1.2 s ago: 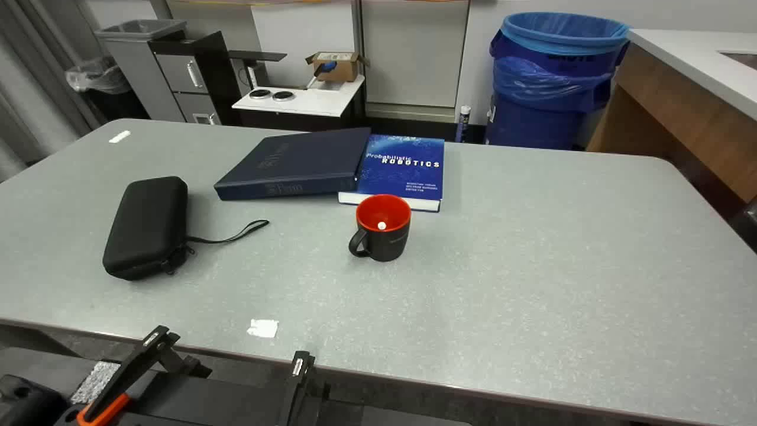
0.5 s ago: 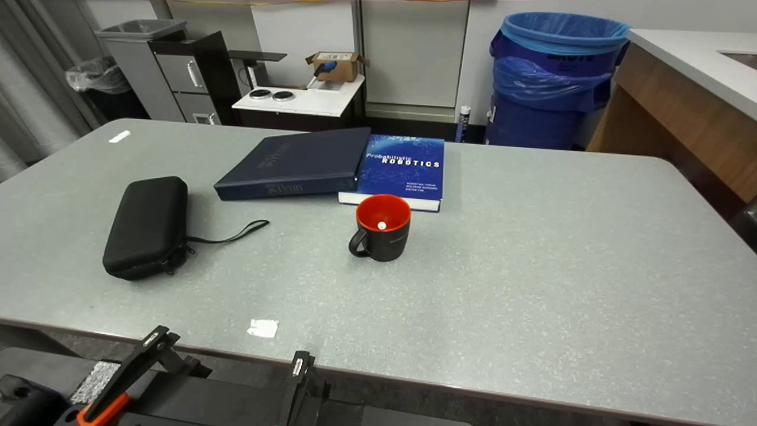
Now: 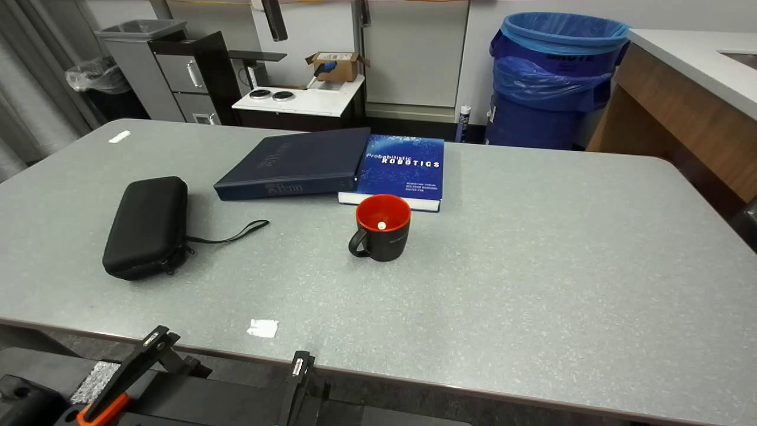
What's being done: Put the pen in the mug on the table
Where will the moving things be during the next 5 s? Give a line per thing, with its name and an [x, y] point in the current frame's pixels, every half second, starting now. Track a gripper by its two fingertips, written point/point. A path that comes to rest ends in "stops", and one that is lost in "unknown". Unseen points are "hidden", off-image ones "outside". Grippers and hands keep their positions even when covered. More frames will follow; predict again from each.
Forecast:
white and gray pen: [382, 228] [382, 228] [382, 228] [382, 228] [382, 228] [382, 228] [382, 229] [383, 227] [378, 192] [297, 179] [276, 215]
gripper: [367, 23]/[288, 38] [368, 26]/[290, 41] [381, 134]/[314, 141] [397, 206]/[338, 209] [398, 210]/[340, 212] [406, 230]/[350, 231] [396, 241]/[369, 242] [389, 239]/[383, 239] [378, 203]/[371, 203] [298, 191]/[290, 193] [277, 230]/[270, 232]

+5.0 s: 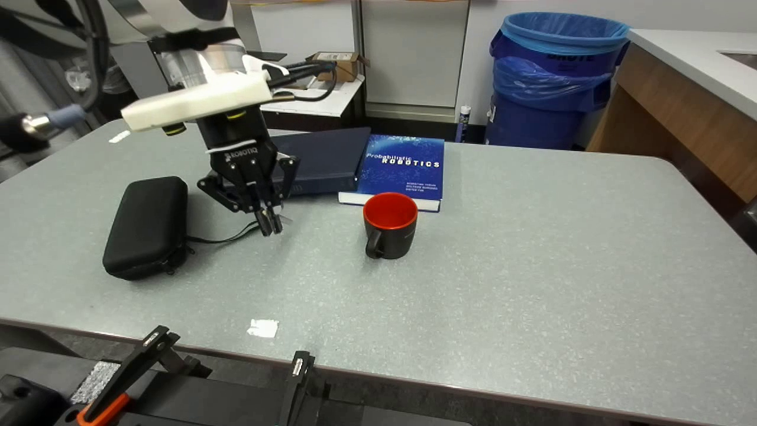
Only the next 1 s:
white and gray pen: [276, 215] [289, 234] [300, 263]
gripper: [277, 230]/[270, 232] [297, 250]/[290, 252] [313, 246]/[283, 254]

